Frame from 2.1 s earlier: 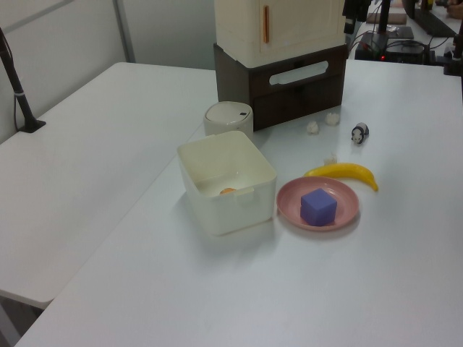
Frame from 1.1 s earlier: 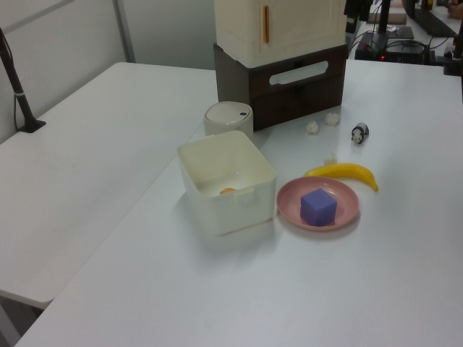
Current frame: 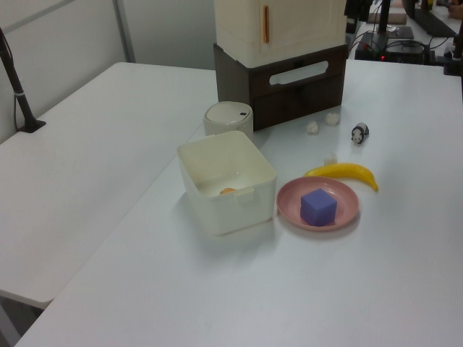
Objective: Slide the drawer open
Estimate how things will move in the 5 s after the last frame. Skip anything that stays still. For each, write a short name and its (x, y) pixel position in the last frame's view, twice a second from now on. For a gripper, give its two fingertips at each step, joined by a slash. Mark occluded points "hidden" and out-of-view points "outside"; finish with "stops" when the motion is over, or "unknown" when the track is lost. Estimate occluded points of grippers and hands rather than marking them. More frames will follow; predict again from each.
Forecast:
brown drawer with white handle: (298, 72) (298, 72) (298, 72) (298, 72) (298, 72) (298, 72) (298, 72) (298, 73) (301, 75) (303, 77) (305, 78)
gripper: (363, 20)/(351, 32) (352, 26)/(359, 40) (325, 50)/(343, 64) (304, 59)/(319, 76) (297, 72)/(313, 89) (299, 72)/(314, 89) (296, 77)/(312, 94) (296, 81)/(311, 99) (297, 87)/(310, 105) (300, 89)/(314, 106) (303, 92)/(316, 109)

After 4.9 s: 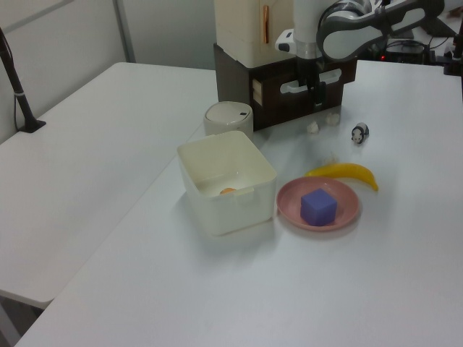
brown drawer with white handle: (305, 78) (306, 79) (307, 80) (308, 81) (309, 82) (309, 82) (311, 85) stops
gripper: (303, 92)/(316, 109) (306, 93)/(319, 110) (307, 94)/(321, 111) (309, 95)/(324, 112) (311, 96)/(326, 112) (312, 97)/(326, 114) (313, 98)/(326, 115) (315, 100)/(328, 116) (315, 99)/(327, 115) (315, 85)/(325, 100) (349, 34)/(344, 44)

